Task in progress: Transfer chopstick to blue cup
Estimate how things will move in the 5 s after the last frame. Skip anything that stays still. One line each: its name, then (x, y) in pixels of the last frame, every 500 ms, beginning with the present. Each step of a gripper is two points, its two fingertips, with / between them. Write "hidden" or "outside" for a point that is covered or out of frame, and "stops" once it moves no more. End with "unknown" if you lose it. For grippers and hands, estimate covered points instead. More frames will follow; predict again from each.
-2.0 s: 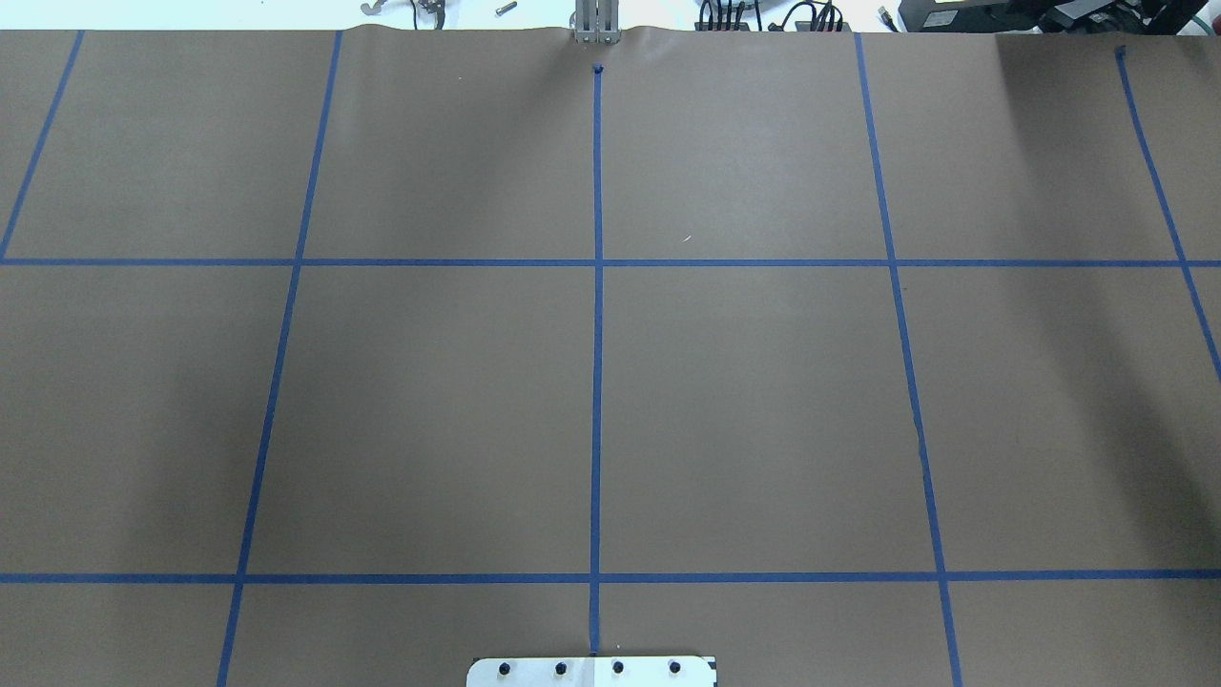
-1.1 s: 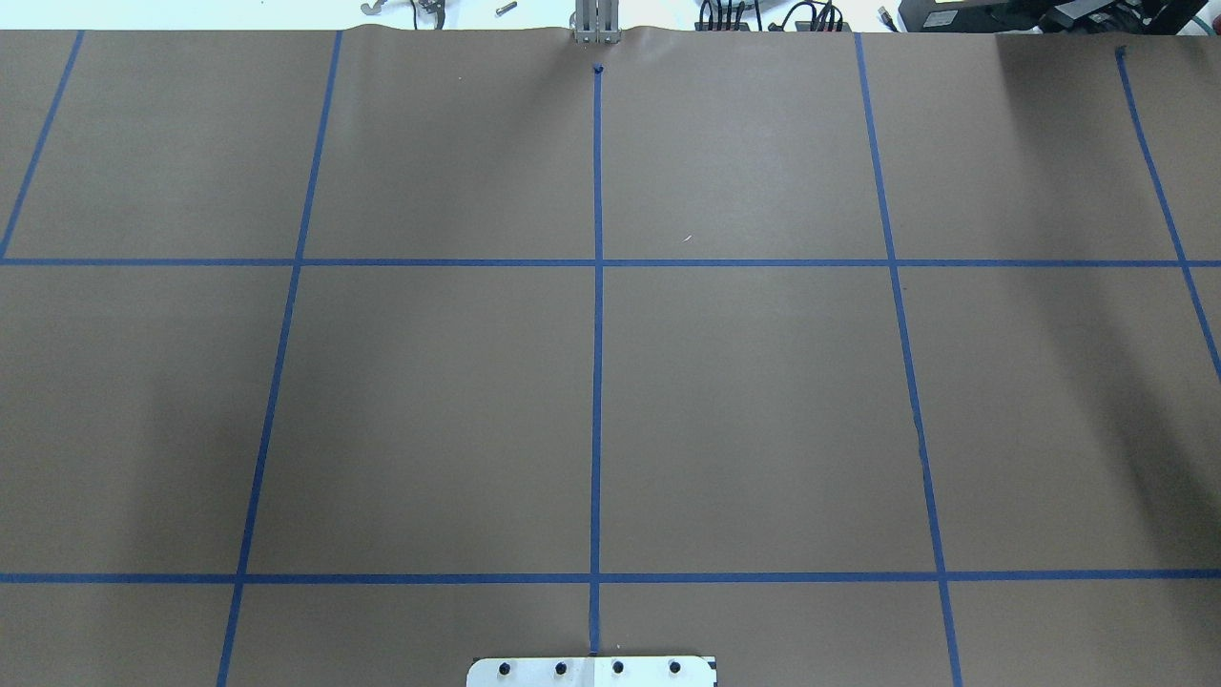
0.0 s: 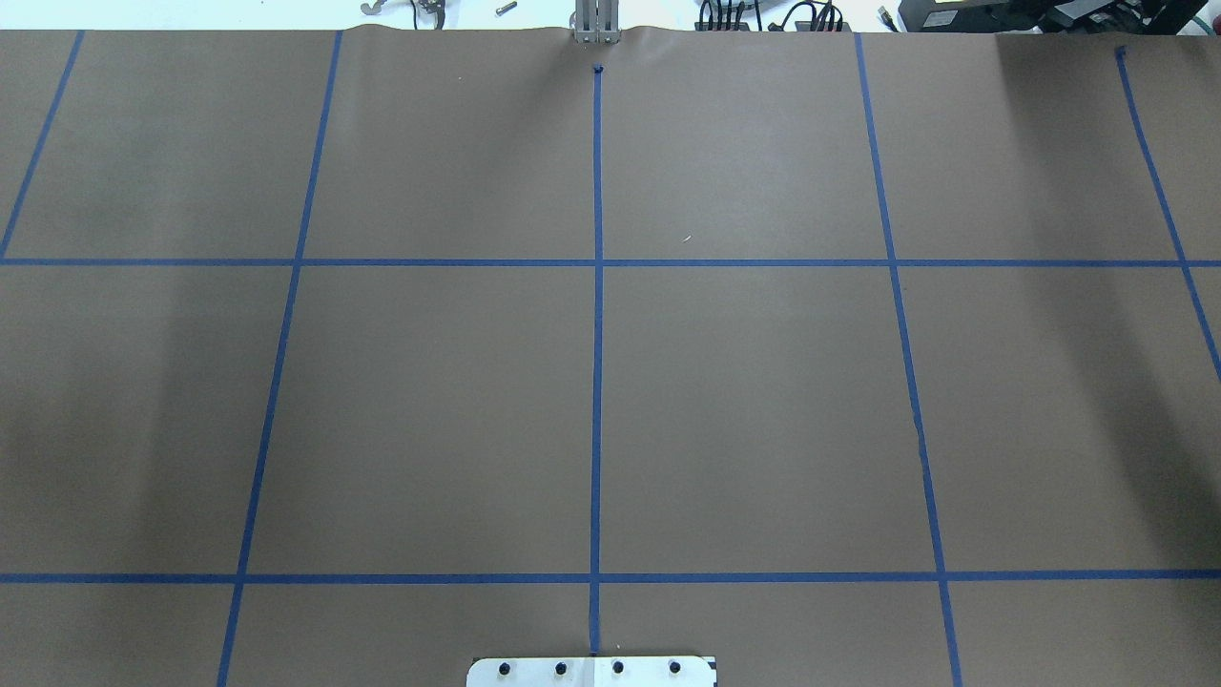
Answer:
blue cup: hidden hidden hidden hidden hidden hidden hidden hidden hidden (416, 207) (552, 243)
robot's left gripper: outside outside outside outside outside outside outside outside (3, 180)/(7, 178) (367, 208)/(372, 206) (525, 249)/(529, 248)
robot's right gripper: outside (1219, 242)/outside (1216, 246)/outside (1213, 245)/outside (1210, 246)/outside (1209, 248)/outside (1209, 249)/outside (1204, 248)/outside (1204, 243)/outside (1209, 241)/outside (1215, 249)/outside

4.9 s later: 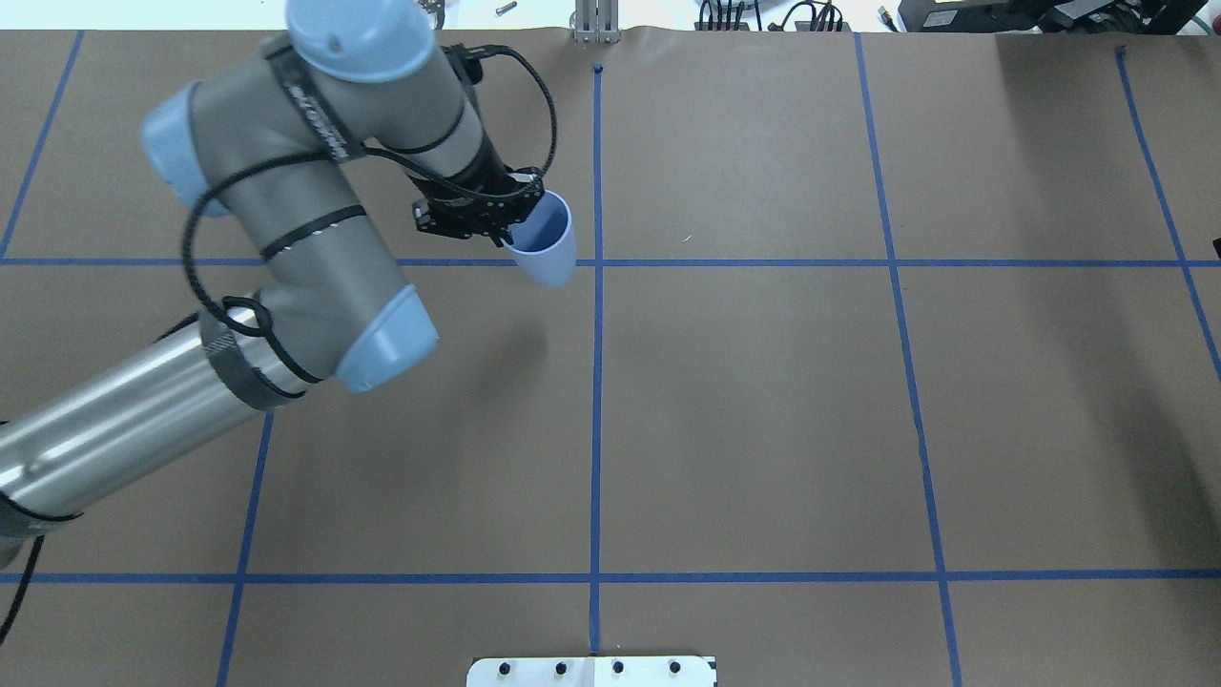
blue cup: (542, 237) (585, 266) (601, 305) stops
robot's left gripper: (501, 239)/(505, 237) (555, 272)/(560, 271) (564, 299)/(569, 298) (573, 305)/(577, 304) (541, 291)/(594, 283) (452, 283)/(532, 271) (424, 277)/(504, 264) stops
robot's right gripper: (1213, 246)/outside outside outside (1219, 259)/outside (1219, 259)/outside outside outside outside outside outside outside

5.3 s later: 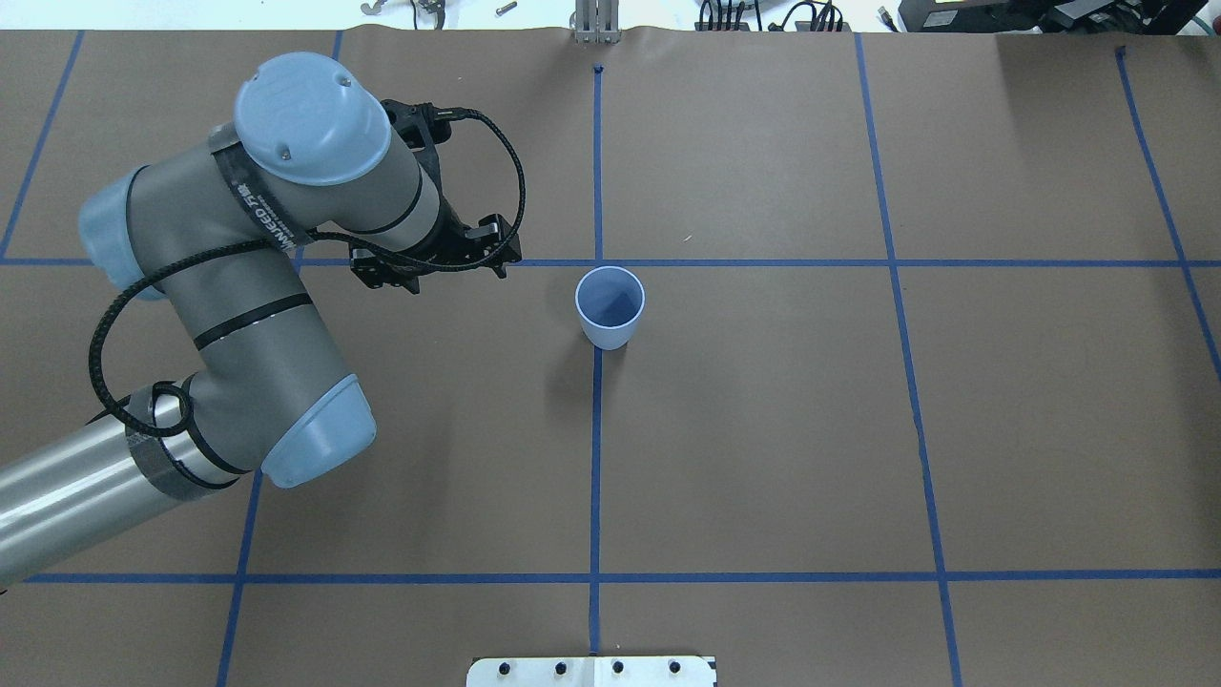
robot's left gripper: (420, 283)/(499, 269) (421, 283)/(499, 269) (422, 286)/(500, 272) (422, 287)/(500, 272) (424, 286)/(502, 272) (423, 286)/(502, 271) (421, 284)/(499, 269) (424, 287)/(502, 272) (427, 288)/(505, 273) (417, 290)/(495, 276) (364, 284)/(444, 277)

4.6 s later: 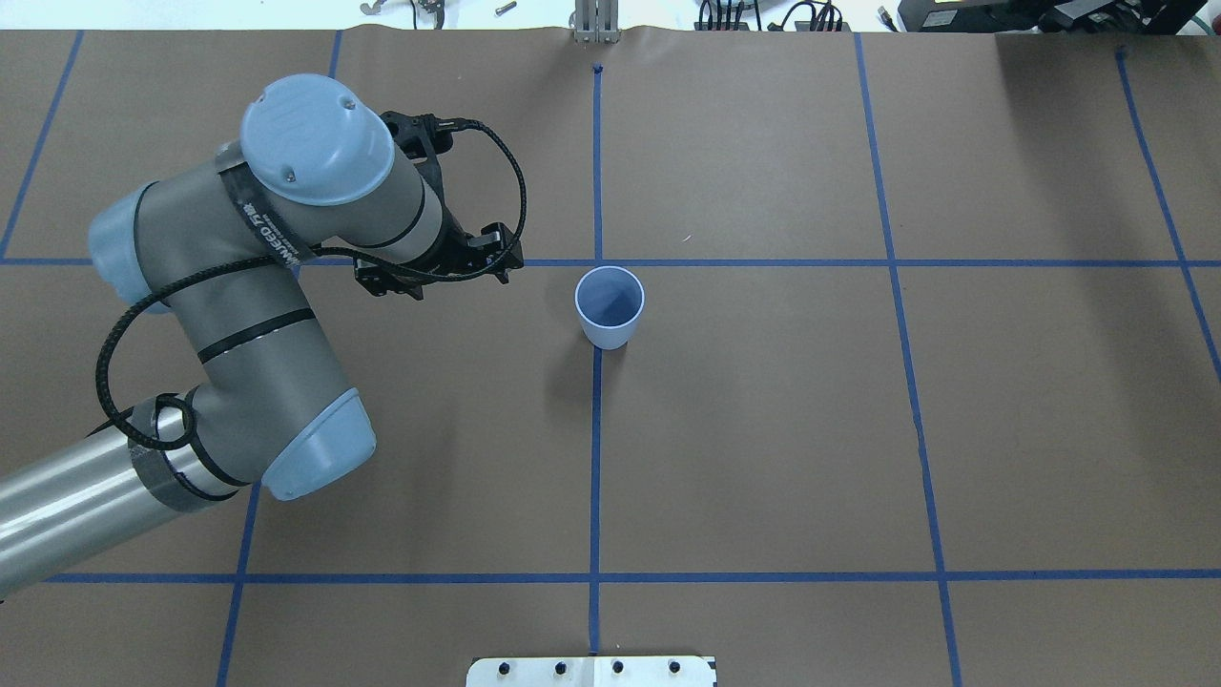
pink chopstick: hidden (1177, 181) (1026, 184) (838, 206) (751, 224) (708, 237) (667, 249) (633, 255) (600, 261) (576, 269) (571, 280)
robot's left gripper: (407, 290)/(486, 278) (350, 280)/(430, 274) (278, 257)/(359, 256) (252, 240)/(331, 242) stops
robot's right gripper: outside outside (1041, 104)/(1049, 106) (795, 149)/(803, 153) (723, 185)/(730, 188) (709, 190)/(716, 193) (708, 179)/(715, 182) (710, 174)/(718, 177) (698, 179)/(708, 183) (669, 159)/(728, 188) (767, 134)/(846, 174)

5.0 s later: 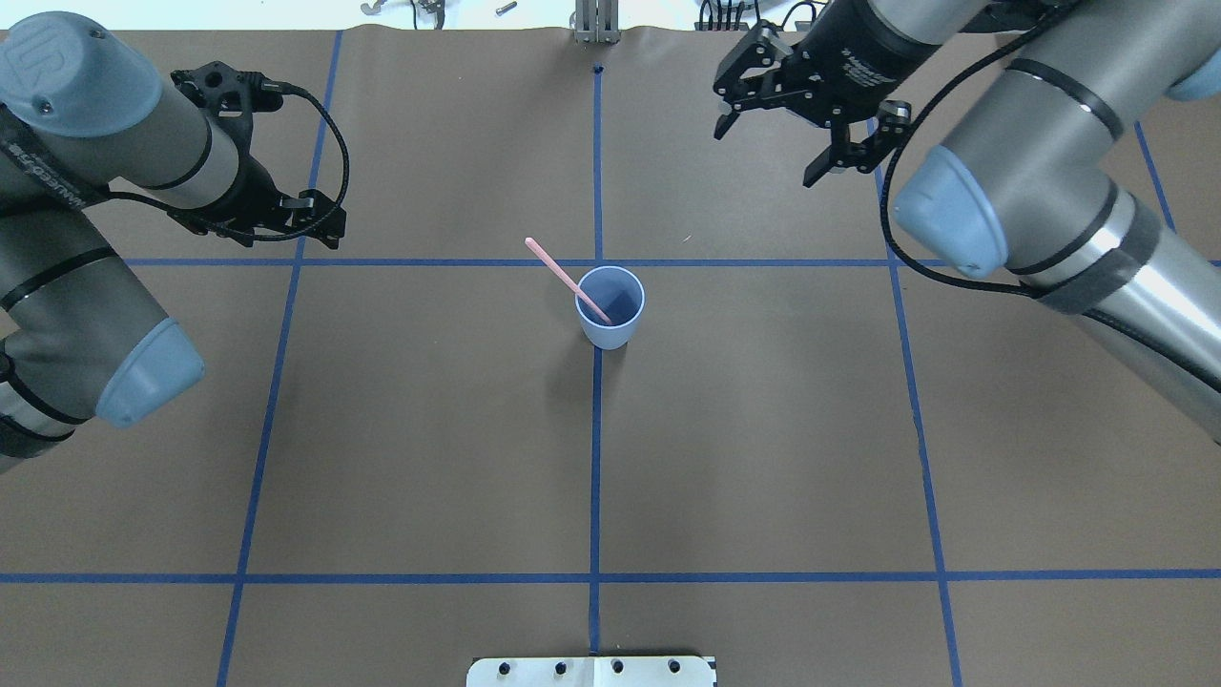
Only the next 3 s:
robot's left gripper: (253, 237)/(331, 240) (200, 210)/(278, 215) (45, 179)/(123, 195) outside/(4, 184) outside outside outside
robot's right gripper: (776, 135)/(855, 174) (1008, 176)/(1082, 191) (1173, 225)/outside (1193, 230)/outside stops

